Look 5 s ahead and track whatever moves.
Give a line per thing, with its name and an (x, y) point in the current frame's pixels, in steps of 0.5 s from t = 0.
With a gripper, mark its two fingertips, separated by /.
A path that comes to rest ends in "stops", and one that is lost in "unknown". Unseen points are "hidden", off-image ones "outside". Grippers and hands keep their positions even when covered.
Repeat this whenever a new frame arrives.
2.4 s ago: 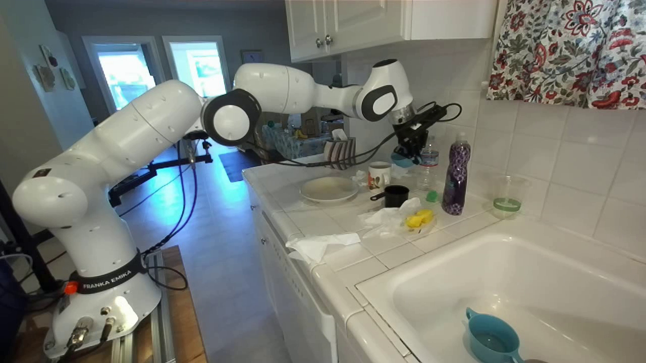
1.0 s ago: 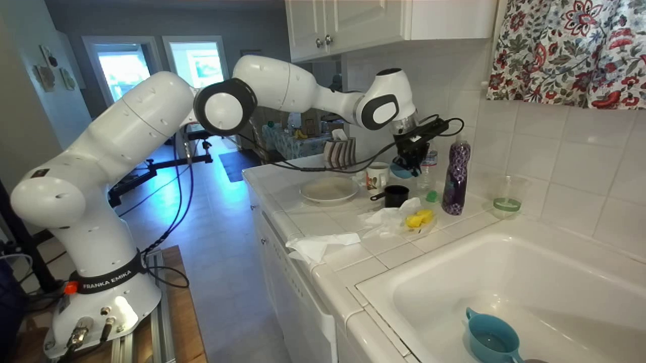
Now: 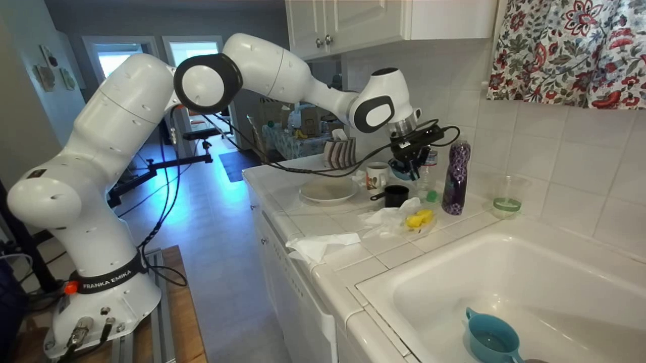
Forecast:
small blue measuring cup: (402, 171) (396, 167) (393, 161) (391, 158) (389, 157) stops
gripper: (417, 178)/(414, 179) (413, 172)/(410, 174) (411, 167)/(408, 169) (411, 165)/(408, 167) (409, 164)/(406, 166) (407, 162)/(404, 165) (406, 160)/(403, 162) (405, 157)/(402, 160) stops

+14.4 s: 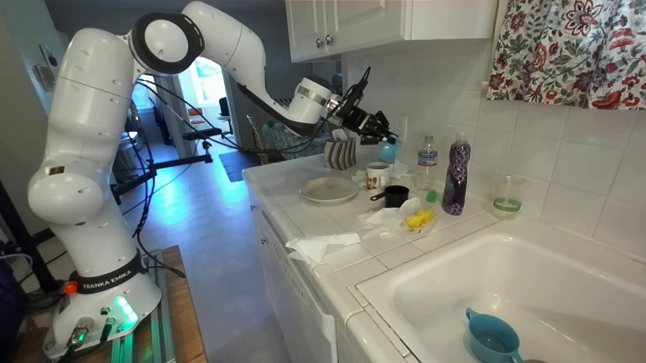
small blue measuring cup: (389, 150) (389, 149) (390, 147) (391, 145) (391, 142) (390, 142) (389, 142) (389, 142) (390, 140) (391, 137) (392, 135)
gripper: (397, 138)/(395, 141) (397, 136)/(395, 139) (399, 133)/(398, 136) (400, 131)/(398, 134) (397, 128)/(396, 131) (396, 127)/(395, 130) (395, 126)/(394, 129) (395, 126)/(393, 128) (395, 124)/(394, 126) (395, 119)/(394, 121) (395, 117)/(394, 119)

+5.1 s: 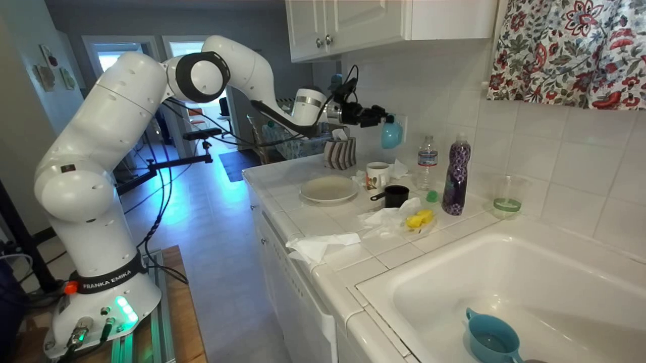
small blue measuring cup: (392, 134) (390, 134) (389, 133) (394, 138) (400, 143) (397, 141) (390, 144) (379, 145) (369, 158) (359, 173) (353, 187)
gripper: (395, 116)/(393, 118) (392, 114)/(391, 116) (390, 114)/(389, 116) (397, 120)/(395, 123) (405, 129)/(403, 133) (402, 133)/(400, 136) (392, 143)/(390, 146) (380, 146)/(377, 149) (368, 159)/(365, 162) (354, 181)/(351, 183) (350, 200)/(347, 202)

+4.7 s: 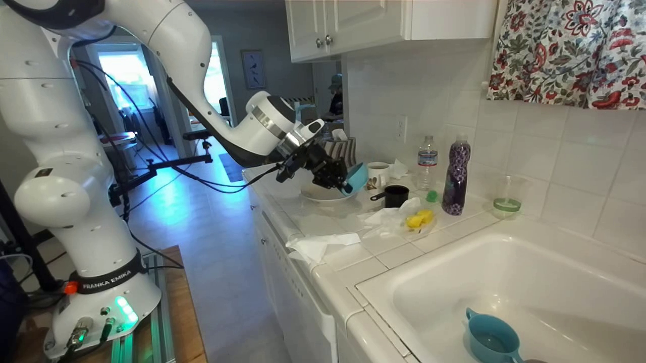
small blue measuring cup: (355, 178) (352, 191) (349, 203) (351, 192) (354, 177) (357, 162) (359, 158) (362, 169) (363, 179) (356, 187) (352, 195)
gripper: (351, 190)/(348, 192) (352, 202)/(349, 203) (346, 223)/(342, 224) (348, 219)/(345, 219) (363, 188)/(359, 189) (371, 157)/(366, 158) (364, 166)/(359, 166) (369, 179)/(364, 180) (370, 188)/(365, 189) (362, 196)/(358, 197) (358, 204)/(354, 204)

